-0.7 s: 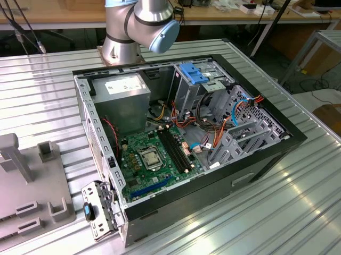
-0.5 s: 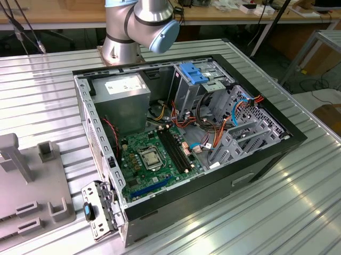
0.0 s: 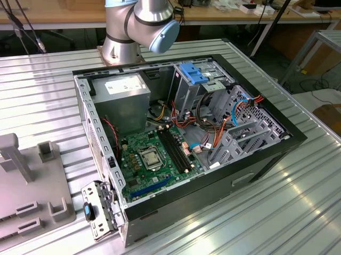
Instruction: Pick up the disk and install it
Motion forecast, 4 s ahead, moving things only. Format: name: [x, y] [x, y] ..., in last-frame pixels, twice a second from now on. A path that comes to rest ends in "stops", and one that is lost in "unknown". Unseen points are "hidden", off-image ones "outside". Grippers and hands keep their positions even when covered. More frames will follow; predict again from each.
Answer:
hard disk in blue caddy: hidden hidden hidden hidden hidden [4, 78] [10, 59] [18, 50] [24, 45]

